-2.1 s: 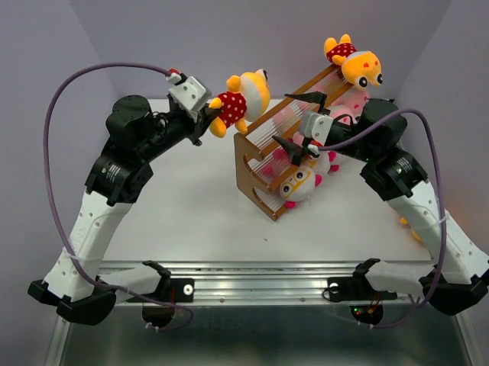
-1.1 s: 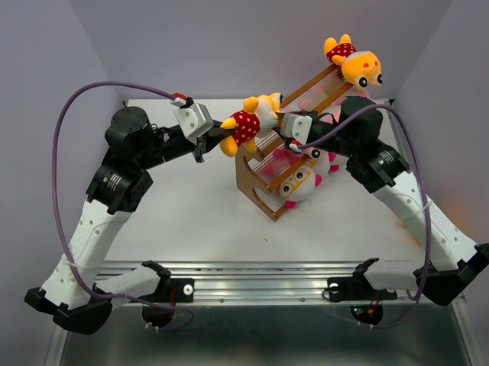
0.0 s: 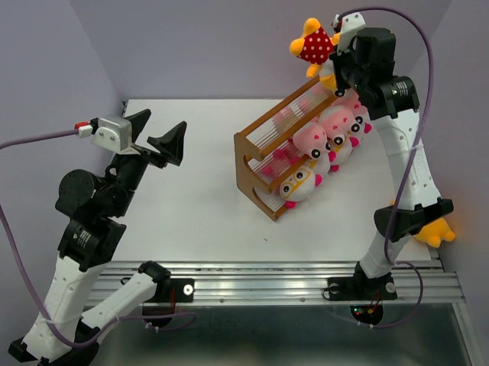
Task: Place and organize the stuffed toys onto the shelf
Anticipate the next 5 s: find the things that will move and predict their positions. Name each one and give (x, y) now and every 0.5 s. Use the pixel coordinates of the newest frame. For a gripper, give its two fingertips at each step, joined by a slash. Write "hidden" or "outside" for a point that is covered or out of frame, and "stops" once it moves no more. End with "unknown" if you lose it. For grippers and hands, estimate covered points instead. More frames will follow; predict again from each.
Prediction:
orange plush toy with red polka-dot dress: (321, 56) (317, 77) (321, 76) (322, 75) (323, 74) (327, 75) stops
robot's left gripper: (153, 108)/(187, 119) (154, 115)/(187, 125) (158, 118)/(189, 126) (160, 119)/(191, 127) (160, 119)/(190, 127) (158, 120)/(189, 128) (158, 120)/(189, 128) (158, 120)/(189, 128) (159, 120)/(190, 127) (159, 124)/(189, 131) (177, 126)/(205, 133)
robot's right gripper: (336, 69)/(336, 69) (335, 89)/(335, 89) (336, 84)/(339, 83) (333, 81)/(344, 78) (338, 80)/(339, 79) (342, 79)/(343, 79) (341, 83)/(348, 81) (332, 83)/(351, 77) (333, 80)/(357, 71) (344, 79)/(373, 70) (395, 123)/(426, 122)

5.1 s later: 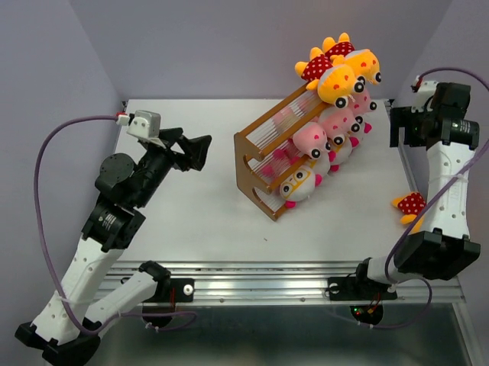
orange plush toy with red polka-dot dress: (424, 220) (424, 220) (424, 220) (422, 198) (417, 141) (388, 76) (318, 71) (308, 82) (297, 92) (266, 109) (262, 137)
robot's left gripper: (184, 129)/(211, 136) (201, 134)/(225, 143) (208, 137)/(231, 147) (211, 138)/(233, 148) (216, 127)/(236, 134) (235, 101)/(252, 108) (275, 102)/(290, 108) (284, 100)/(296, 105) (280, 111)/(280, 111) (236, 128)/(236, 128) (232, 147)/(232, 147)
robot's right gripper: (390, 140)/(419, 138) (390, 196)/(416, 187) (405, 207)/(428, 196) (415, 207)/(416, 206) (432, 121)/(432, 121) (402, 62)/(402, 62) (327, 59)/(327, 59) (313, 68)/(313, 68) (310, 97)/(318, 84) (310, 128)/(320, 94) (298, 128)/(301, 100)

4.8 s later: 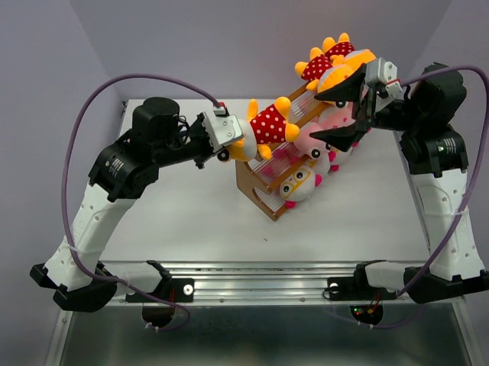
orange plush toy with red polka-dot dress: (256, 133) (271, 143) (266, 142) (260, 115) (240, 77) (246, 75) (248, 73) (259, 76) (275, 94) (270, 117) (266, 122)
robot's left gripper: (229, 142)/(229, 142) (242, 148)/(242, 148) (238, 138)/(238, 138) (235, 131)/(235, 131) (238, 103)/(238, 103) (252, 99)/(252, 99) (255, 94)/(255, 94) (235, 115)/(247, 105) (207, 93)/(222, 97) (229, 96)/(240, 112) (249, 110)/(249, 110)
robot's right gripper: (309, 131)/(314, 96) (280, 132)/(283, 112) (281, 138)/(284, 128) (294, 79)/(316, 51) (279, 104)/(296, 99) (265, 89)/(278, 89) (262, 88)/(262, 88) (278, 85)/(279, 85) (293, 111)/(293, 110) (291, 128)/(290, 127) (286, 133)/(285, 133)

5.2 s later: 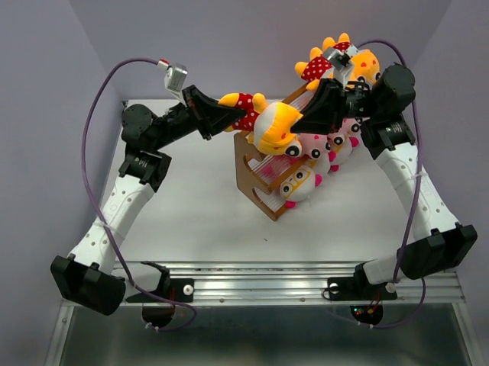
orange plush toy with red polka-dot dress: (264, 124) (250, 112) (244, 105) (249, 107) (251, 107) (253, 105) (258, 98) (288, 90) (293, 86) (299, 89) (302, 98)
robot's left gripper: (245, 109)/(245, 109) (221, 103)/(221, 103) (221, 100)/(221, 100) (229, 102)/(229, 102) (231, 103)/(231, 103) (232, 101)/(232, 101) (219, 93)/(227, 88) (179, 88)/(198, 85) (174, 107)/(194, 103) stops
robot's right gripper: (289, 126)/(288, 125) (295, 98)/(304, 74) (283, 125)/(289, 87) (250, 138)/(253, 101) (258, 125)/(265, 90) (264, 109)/(264, 108) (275, 101)/(275, 101) (303, 86)/(303, 86) (305, 88)/(305, 88) (311, 89)/(311, 89) (311, 99)/(315, 98)

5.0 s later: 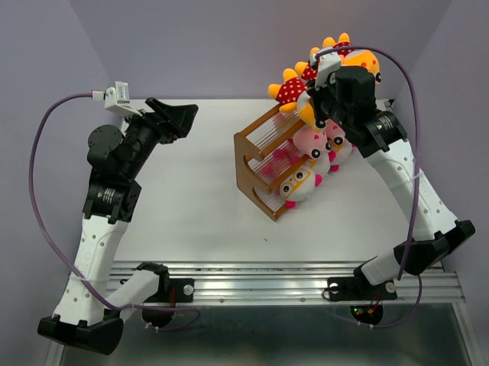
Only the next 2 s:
robot's left gripper: (177, 110)/(196, 105) (176, 110)/(195, 105) (176, 110)/(195, 105) (176, 112)/(195, 107) (155, 119)/(181, 112)
robot's right gripper: (311, 99)/(315, 98) (305, 105)/(324, 95) (299, 106)/(328, 91) (307, 94)/(338, 79) (352, 78)/(389, 74)

